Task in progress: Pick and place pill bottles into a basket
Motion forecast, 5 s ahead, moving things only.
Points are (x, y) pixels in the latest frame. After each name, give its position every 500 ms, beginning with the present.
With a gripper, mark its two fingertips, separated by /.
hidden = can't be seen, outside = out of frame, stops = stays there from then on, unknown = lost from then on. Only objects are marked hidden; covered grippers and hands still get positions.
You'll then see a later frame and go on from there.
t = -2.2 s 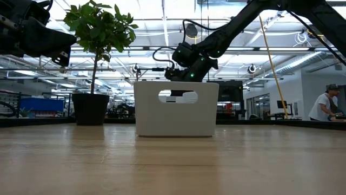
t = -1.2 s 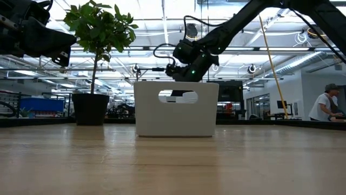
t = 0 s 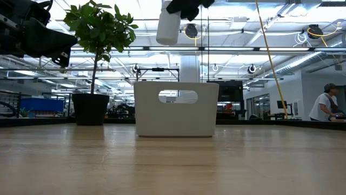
white pill bottle: (169, 23) (172, 56) (170, 81) (168, 108) stops
robot's right gripper: (166, 9)/(164, 16) (167, 44)/(166, 48) (164, 70)/(163, 73) (157, 89)/(156, 92) (158, 89)/(157, 92) (159, 90)/(157, 93) (156, 75)/(155, 78) (178, 34)/(177, 36) (240, 43)/(240, 43) (284, 44)/(284, 44) (292, 46)/(292, 46)

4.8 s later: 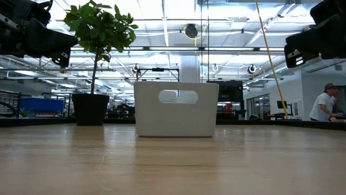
robot's left gripper: (76, 41)/(74, 40) (76, 41)/(74, 40) (76, 41)/(74, 40) (76, 41)/(74, 40) (76, 41)/(74, 40) (77, 35)/(75, 34) (76, 10)/(74, 8) outside outside outside outside
robot's right gripper: (290, 48)/(290, 48) (296, 42)/(296, 42) (294, 45)/(294, 45) (293, 27)/(293, 27) stops

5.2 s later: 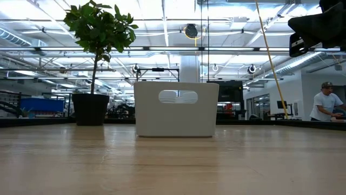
white pill bottle: hidden hidden hidden hidden hidden hidden hidden (41, 88) (89, 77) (149, 63) (169, 73)
robot's left gripper: outside outside outside outside outside outside outside (24, 89)/(24, 84) (104, 33)/(107, 24) (150, 52)/(154, 43) (166, 70)/(170, 63)

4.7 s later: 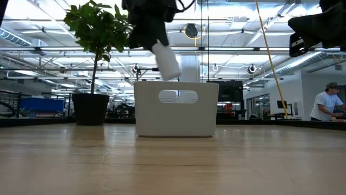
white pill bottle: (166, 61) (171, 81) (172, 81) (171, 90) (170, 99) (170, 105) (171, 111) stops
robot's left gripper: (160, 57)/(164, 49) (165, 74)/(170, 68) (166, 74)/(171, 68) (166, 83)/(170, 78) (165, 91)/(170, 86) (168, 91)/(173, 85) (174, 73)/(175, 72) (164, 78)/(164, 78) (118, 61)/(116, 59) (93, 41)/(91, 39) (86, 54)/(84, 52)

